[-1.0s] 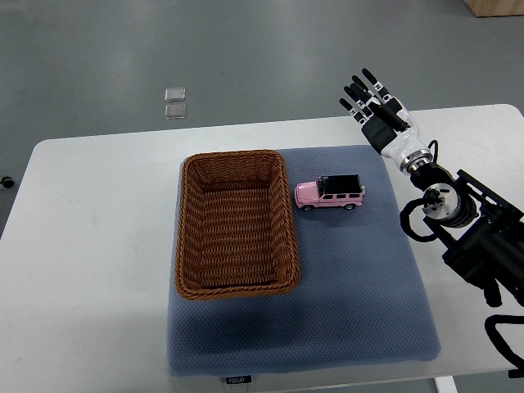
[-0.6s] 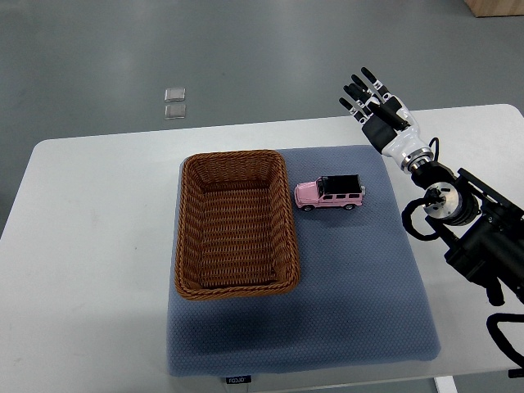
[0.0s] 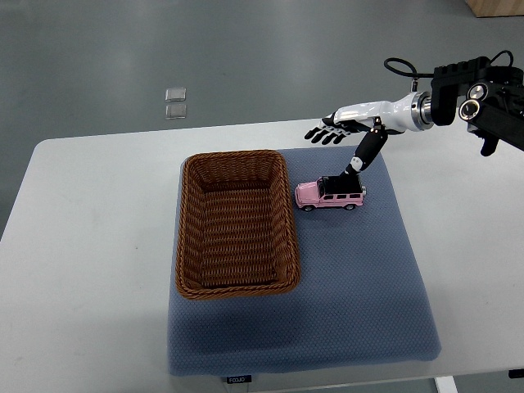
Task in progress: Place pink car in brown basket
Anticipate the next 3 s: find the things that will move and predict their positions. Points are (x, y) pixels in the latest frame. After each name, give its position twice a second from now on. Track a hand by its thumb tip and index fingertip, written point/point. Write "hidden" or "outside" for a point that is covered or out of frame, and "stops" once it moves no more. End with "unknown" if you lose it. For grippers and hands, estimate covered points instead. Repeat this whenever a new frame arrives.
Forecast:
pink toy car: (330, 192) (330, 192) (334, 192) (308, 159) (237, 174) (232, 200) (241, 205)
black and white robot hand: (346, 174)/(307, 137) (342, 211)/(309, 173) (342, 202)/(320, 179) (321, 167)/(293, 144) (251, 180)/(222, 157) (243, 208)/(217, 183) (249, 178)/(210, 138)

